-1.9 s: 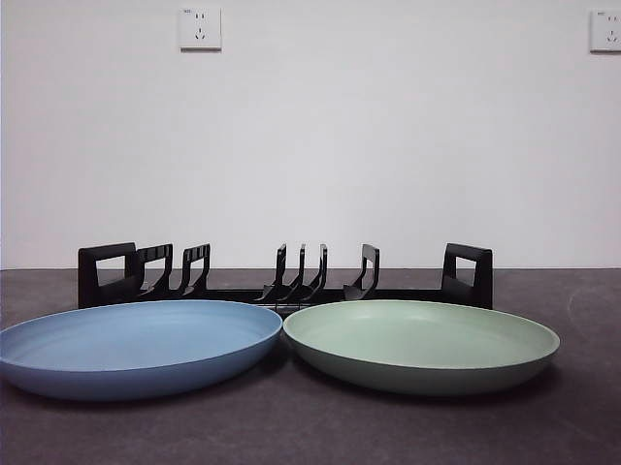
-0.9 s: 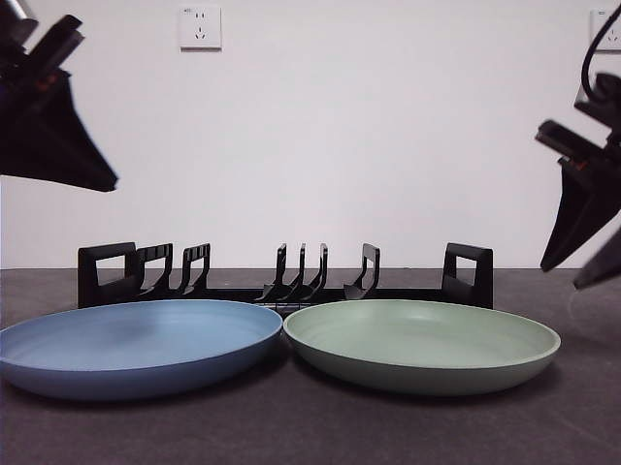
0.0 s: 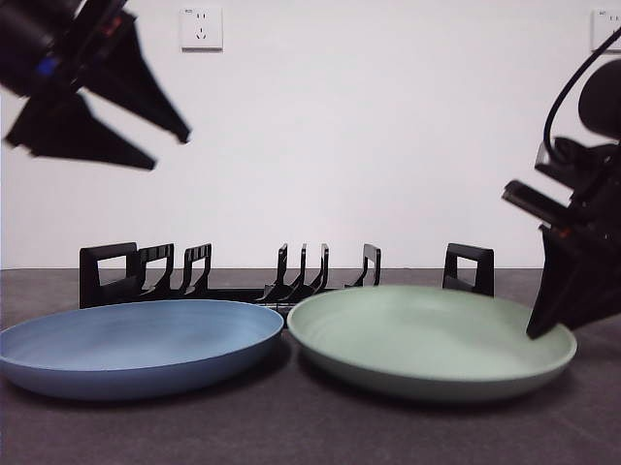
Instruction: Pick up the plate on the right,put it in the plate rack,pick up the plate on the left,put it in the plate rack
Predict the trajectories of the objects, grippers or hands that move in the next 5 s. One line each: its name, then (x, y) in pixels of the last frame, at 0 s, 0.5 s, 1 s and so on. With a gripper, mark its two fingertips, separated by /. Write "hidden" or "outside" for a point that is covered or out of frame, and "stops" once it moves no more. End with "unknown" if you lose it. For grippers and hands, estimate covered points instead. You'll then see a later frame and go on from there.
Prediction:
green plate: (432, 344) (430, 240) (421, 165) (409, 163) (393, 181) (335, 158) (246, 135) (190, 159) (182, 205) (180, 218) (180, 219)
left gripper: (186, 139)/(152, 166) (285, 53)/(260, 72) (386, 57)/(372, 70) (383, 161)/(368, 169) (393, 203)/(378, 208) (367, 136)/(357, 139) (274, 86)/(266, 86) (203, 104)/(196, 102) (201, 154)/(193, 152) (204, 101)/(175, 125) outside
right gripper: (531, 336)/(542, 335) (528, 240)/(538, 240) (517, 162)/(528, 165) (506, 156)/(519, 160) (486, 138)/(511, 155) (491, 77)/(530, 100) (500, 46)/(543, 65) (500, 46)/(543, 66) (501, 48)/(544, 67) (448, 55)/(486, 88) (318, 171)/(357, 205)

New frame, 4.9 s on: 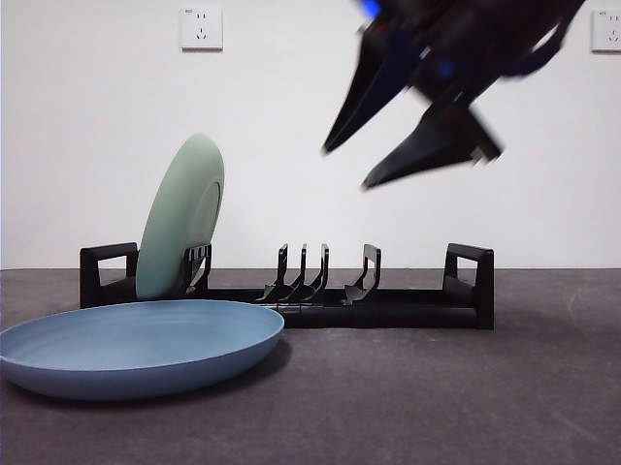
blue plate: (140, 350) (140, 350) (131, 344) (152, 290) (264, 121) (308, 109) (321, 105) (389, 101) (398, 90) (367, 121) (356, 169)
left gripper: outside outside outside outside outside (318, 70)/(306, 76) (368, 141)/(353, 146) (442, 90)/(430, 94) (445, 33)/(435, 35) (391, 48)/(384, 48) (376, 102)/(369, 103)
right gripper: (325, 151)/(364, 186) (267, 311)/(309, 340) (261, 328)/(286, 341) (282, 296)/(294, 297) (381, 141)/(393, 142) (417, 120)/(430, 124) (434, 97)/(447, 106) (495, 39)/(514, 46) outside outside outside

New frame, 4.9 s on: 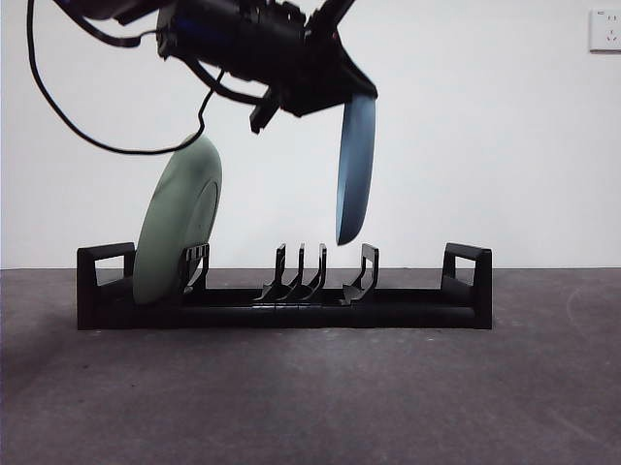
blue plate: (356, 163) (354, 192) (352, 221) (363, 223) stops
left gripper: (376, 96)/(369, 96) (377, 128)/(370, 129) (379, 160)/(373, 161) (403, 160)/(378, 175) outside outside outside outside outside outside outside
right gripper: outside outside outside outside outside (535, 7)/(557, 14) (547, 0)/(567, 5) (582, 17)/(594, 25) (597, 35)/(600, 41) stops

